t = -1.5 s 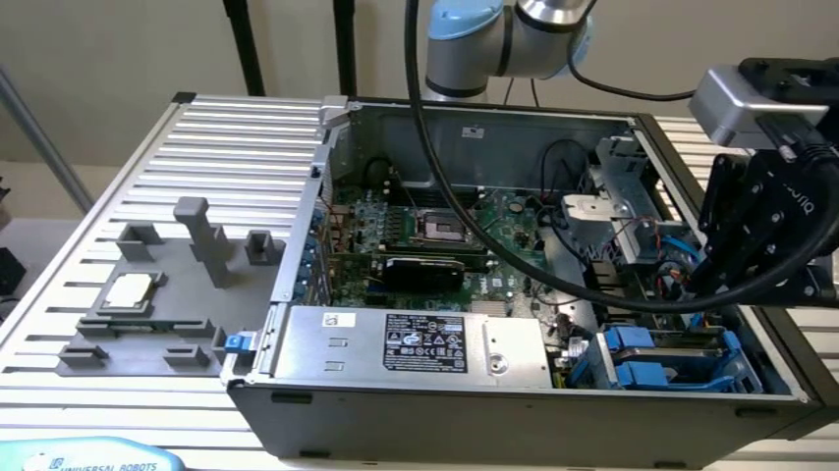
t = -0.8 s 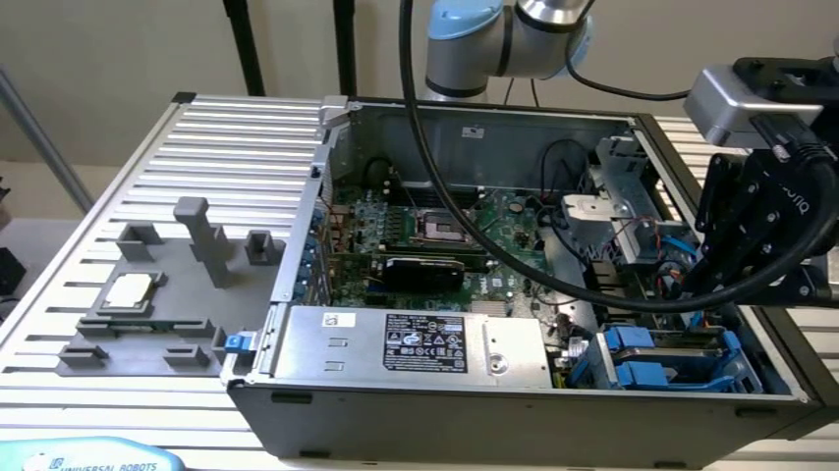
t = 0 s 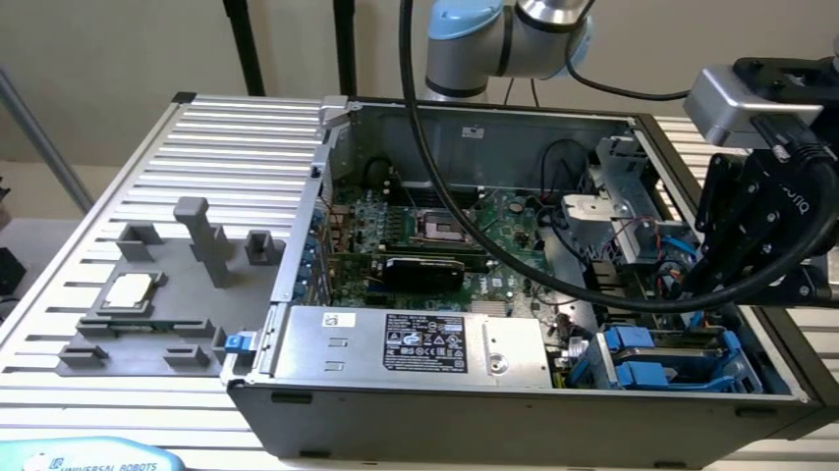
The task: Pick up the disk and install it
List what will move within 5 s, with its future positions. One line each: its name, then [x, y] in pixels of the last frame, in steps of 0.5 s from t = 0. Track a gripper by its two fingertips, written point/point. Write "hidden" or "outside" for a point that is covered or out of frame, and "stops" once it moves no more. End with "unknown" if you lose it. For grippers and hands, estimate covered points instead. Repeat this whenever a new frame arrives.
gripper: [695, 291]/[702, 307] [695, 290]/[702, 305] [697, 281]/[704, 296] [702, 281]/[709, 295] [702, 286]/[709, 300] [704, 292]/[707, 298] [700, 292]/[704, 298] [684, 292]/[687, 298] [681, 295]/[684, 302] [678, 303]/[680, 310] [676, 308]/[680, 315]

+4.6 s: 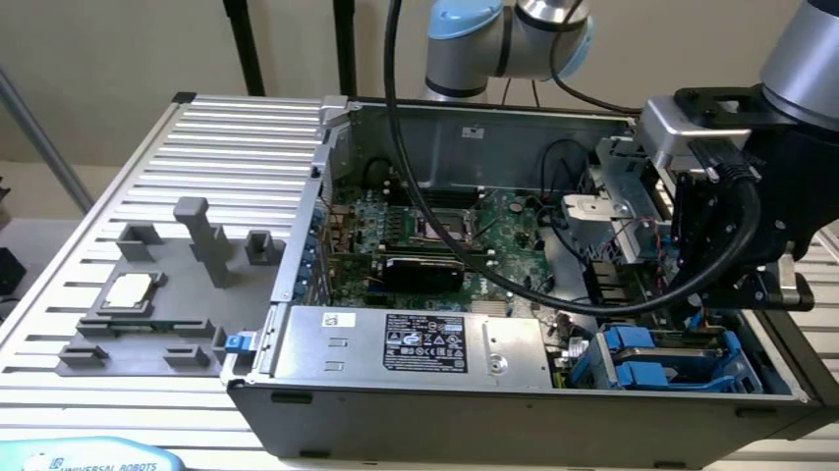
gripper: [677, 305]/[680, 311] [676, 309]/[680, 316] [677, 313]/[680, 320] [677, 318]/[680, 325] [676, 321]/[680, 327] [675, 322]/[678, 329] [675, 323]/[678, 330] stops

